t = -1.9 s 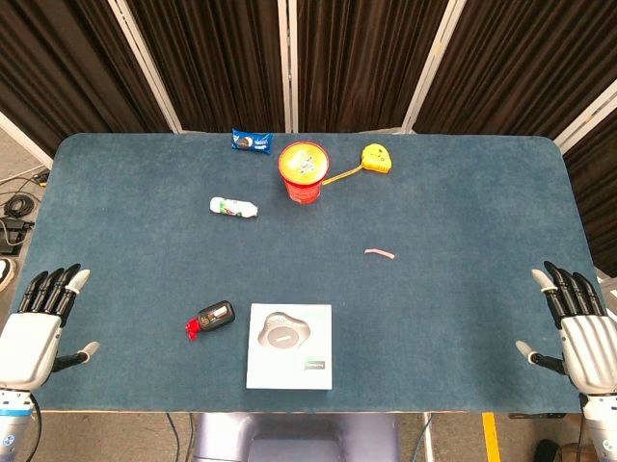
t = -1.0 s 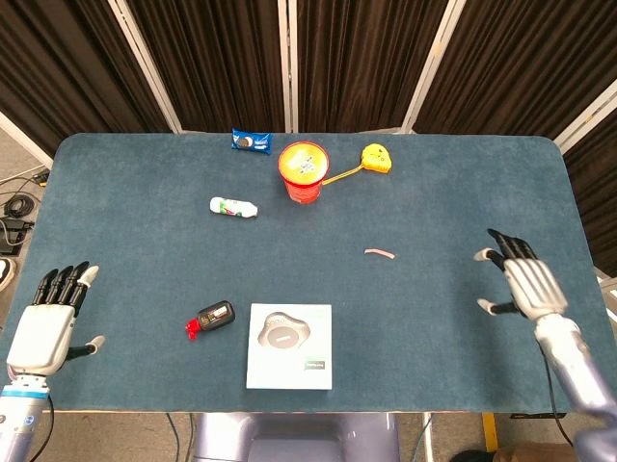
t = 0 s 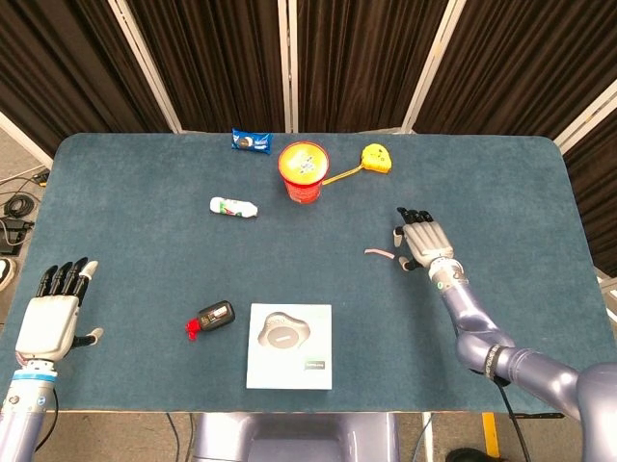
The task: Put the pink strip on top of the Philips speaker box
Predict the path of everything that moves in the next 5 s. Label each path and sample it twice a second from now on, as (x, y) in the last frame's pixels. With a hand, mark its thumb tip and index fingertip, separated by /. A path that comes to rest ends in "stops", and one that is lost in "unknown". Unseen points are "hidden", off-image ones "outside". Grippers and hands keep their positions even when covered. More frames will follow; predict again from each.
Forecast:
pink strip: (380, 252) (380, 252) (375, 253) (366, 263) (349, 297) (316, 329) (302, 329) (293, 324) stops
left robot hand: (101, 330)/(95, 262) (100, 329)/(94, 261) (99, 329)/(93, 261) (100, 329)/(94, 261) (103, 328)/(97, 258) (102, 325)/(94, 254) (101, 324)/(94, 253) (101, 325)/(94, 254) (121, 298)/(131, 243) (185, 297)/(208, 271) (245, 329)/(276, 316)
right robot hand: (401, 259)/(397, 245) (390, 259)/(387, 246) (385, 257)/(382, 248) (375, 263)/(371, 256) (353, 290)/(344, 283) (321, 321)/(311, 317) (304, 323)/(295, 319) (309, 319)/(283, 302) (373, 299)/(336, 258) (452, 303)/(431, 242) (490, 322)/(489, 254)

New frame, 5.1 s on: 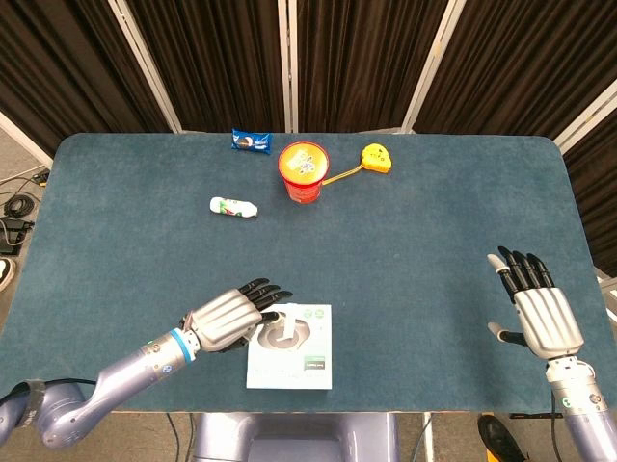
left robot hand: (250, 336)/(283, 320) (256, 345)/(286, 322) (258, 346)/(286, 329) (258, 345)/(286, 327) (258, 349)/(283, 334) stops
right robot hand: (490, 324)/(489, 256) (493, 320)/(494, 252) (493, 320)/(495, 251) (495, 319)/(498, 250) (496, 319)/(499, 249) (496, 318)/(501, 248) (498, 318)/(503, 248) (499, 317)/(505, 247) (500, 317)/(507, 247) stops

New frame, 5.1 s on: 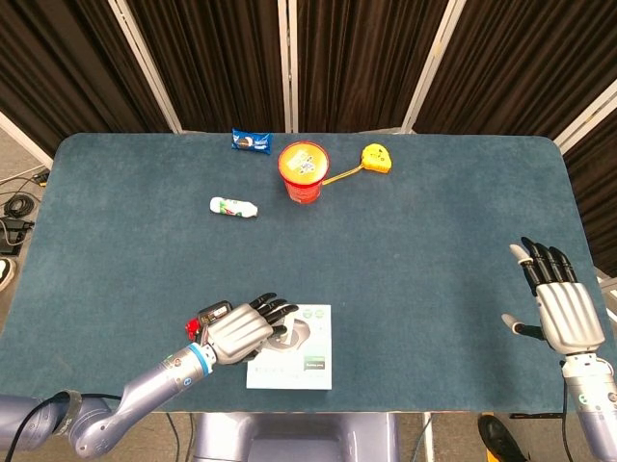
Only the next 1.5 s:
left robot hand: (259, 350)/(285, 336) (263, 351)/(288, 339) (260, 350)/(286, 336) (250, 321)/(277, 306)

